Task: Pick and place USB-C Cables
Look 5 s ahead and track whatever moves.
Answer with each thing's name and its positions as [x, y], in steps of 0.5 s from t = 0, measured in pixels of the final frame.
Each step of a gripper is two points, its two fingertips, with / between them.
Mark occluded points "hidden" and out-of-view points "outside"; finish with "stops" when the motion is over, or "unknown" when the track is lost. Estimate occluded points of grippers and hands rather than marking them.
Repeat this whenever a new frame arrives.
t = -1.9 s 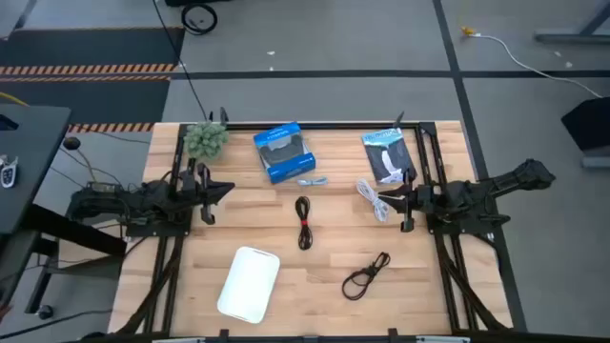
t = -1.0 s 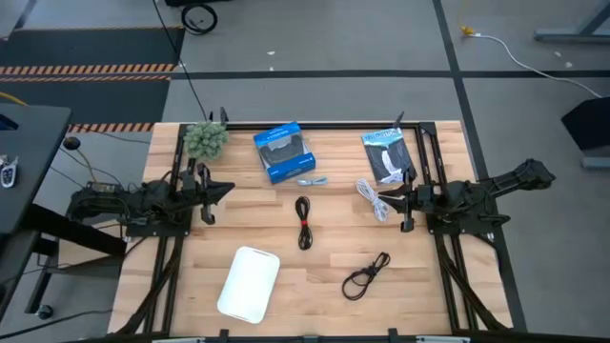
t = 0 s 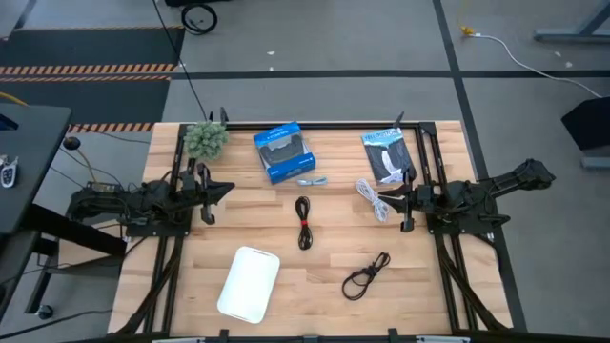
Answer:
left gripper: [234, 184]/[234, 186] [235, 185]/[235, 187] [236, 190]/[236, 192] [223, 185]/[223, 187] [241, 193]/[241, 195] [263, 207]/[263, 209] [285, 223]/[284, 227] [304, 227]/[294, 236] [311, 229]/[295, 236] [312, 230]/[295, 234] [310, 230]/[295, 231]

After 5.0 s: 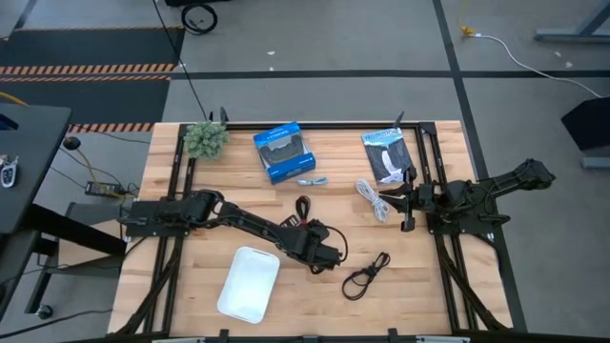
black cable with red tie: [304, 223] [303, 221] [309, 225] [288, 259] [267, 293] [256, 287] [247, 282] stops
left gripper: [310, 230]/[295, 231] [304, 230]/[299, 229] [308, 232]/[303, 231] [285, 266]/[281, 263] [263, 299]/[259, 295] [254, 294]/[249, 291] [250, 282]/[245, 280] [272, 245]/[266, 248] [294, 208]/[286, 216] [308, 184]/[300, 195] [309, 180]/[303, 191]

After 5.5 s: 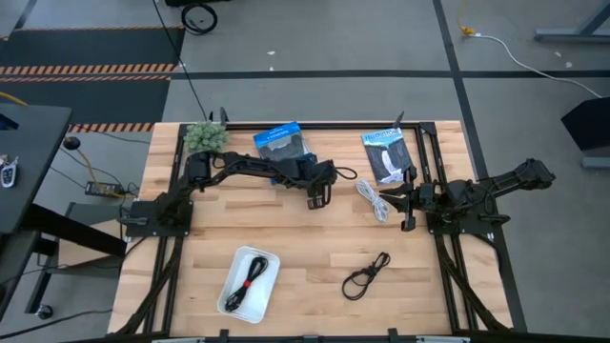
small light blue cable: hidden hidden [302, 221] hidden hidden hidden hidden hidden hidden [248, 274] [248, 274]
left gripper: [311, 175]/[306, 188] [309, 180]/[307, 184] [305, 218]/[301, 221] [276, 251]/[272, 253] [252, 277]/[247, 279] [252, 274]/[245, 277] [261, 272]/[252, 278] [272, 271]/[262, 280] [296, 269]/[286, 281] [340, 265]/[333, 280] [354, 265]/[349, 282]

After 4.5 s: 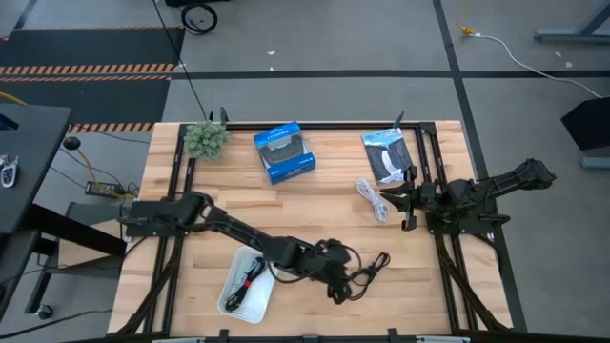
loosely looped black cable: [366, 276] [366, 276] [366, 276] [366, 276] [364, 274] [337, 284] [303, 296] [270, 309] [254, 294] [253, 285] [257, 288]
left gripper: [340, 265]/[333, 280] [354, 265]/[349, 282] [365, 267]/[362, 283] [363, 272]/[364, 279] [362, 272]/[363, 277] [334, 282]/[336, 286] [300, 295]/[303, 298] [266, 308]/[270, 311] [251, 293]/[255, 296] [249, 285]/[254, 288] [252, 286]/[261, 291]

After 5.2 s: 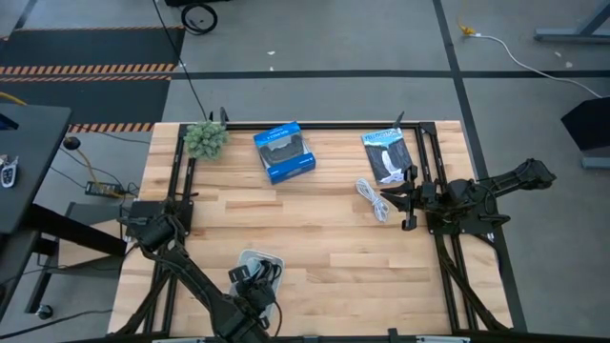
bundled white cable: [373, 199] [373, 199] [373, 199] [373, 199] [373, 199] [373, 199] [375, 201] [375, 201] [374, 203] [369, 214] [348, 258]
left gripper: [253, 288]/[264, 294] [277, 271]/[287, 281] [302, 255]/[310, 267] [334, 222]/[339, 237] [348, 202]/[351, 217] [361, 182]/[362, 197] [368, 182]/[367, 193] [369, 185]/[368, 189] [367, 183]/[366, 188] [365, 191]/[363, 196] [350, 234]/[347, 237]

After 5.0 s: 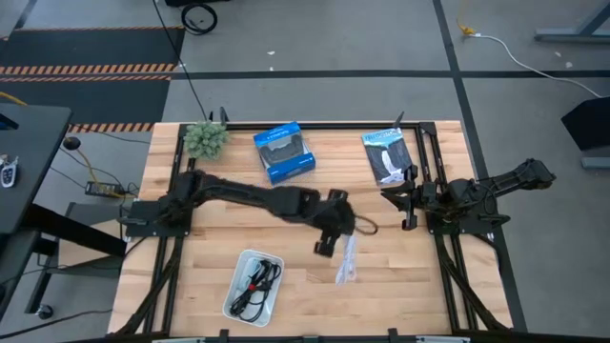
bundled white cable: [348, 258] [309, 293] [271, 304] [261, 295] [259, 290] [258, 290] [256, 295] stops
left gripper: [350, 234]/[347, 237] [307, 272]/[303, 274] [275, 288]/[270, 288] [266, 281]/[261, 281] [264, 274]/[259, 274] [264, 273]/[257, 272] [267, 279]/[257, 278] [273, 282]/[264, 282] [280, 281]/[274, 285] [281, 258]/[277, 263] [276, 232]/[274, 236]

